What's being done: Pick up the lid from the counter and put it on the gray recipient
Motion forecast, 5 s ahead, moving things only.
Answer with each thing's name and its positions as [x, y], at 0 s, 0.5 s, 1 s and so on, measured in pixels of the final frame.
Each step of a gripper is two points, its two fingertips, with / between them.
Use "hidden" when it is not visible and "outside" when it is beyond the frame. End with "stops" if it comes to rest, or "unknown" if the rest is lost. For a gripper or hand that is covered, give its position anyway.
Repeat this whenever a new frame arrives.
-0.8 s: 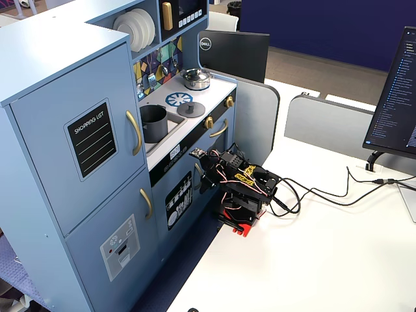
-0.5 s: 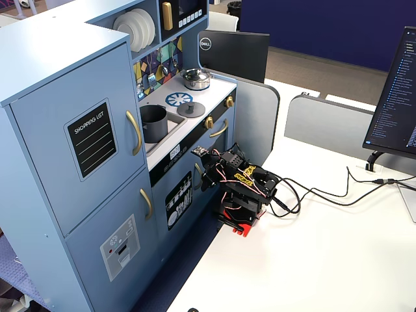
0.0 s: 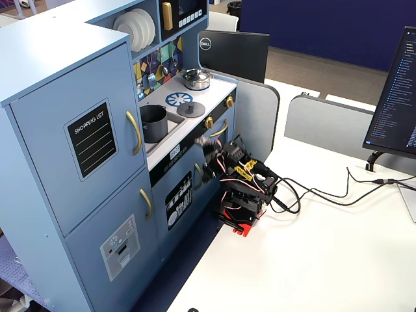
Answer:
gray round lid: [191, 109] [191, 109] [191, 109] [191, 109] [190, 109] [189, 109] [187, 105] [172, 88] [161, 99] [152, 109] [151, 112]
black robot gripper: [203, 182]/[205, 181] [194, 123]/[196, 122] [188, 111]/[191, 107] [182, 108]/[192, 104] [179, 107]/[190, 103] [179, 105]/[187, 102] [181, 102]/[185, 100] [165, 84]/[169, 81] [154, 97]/[157, 94] [144, 108]/[147, 105] [142, 113]/[146, 107]

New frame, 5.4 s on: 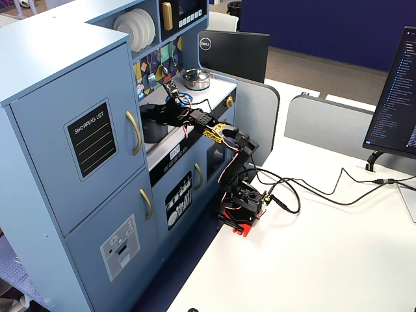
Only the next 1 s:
black robot gripper: [141, 116]/[148, 107] [165, 147]/[170, 142] [190, 179]/[192, 177]

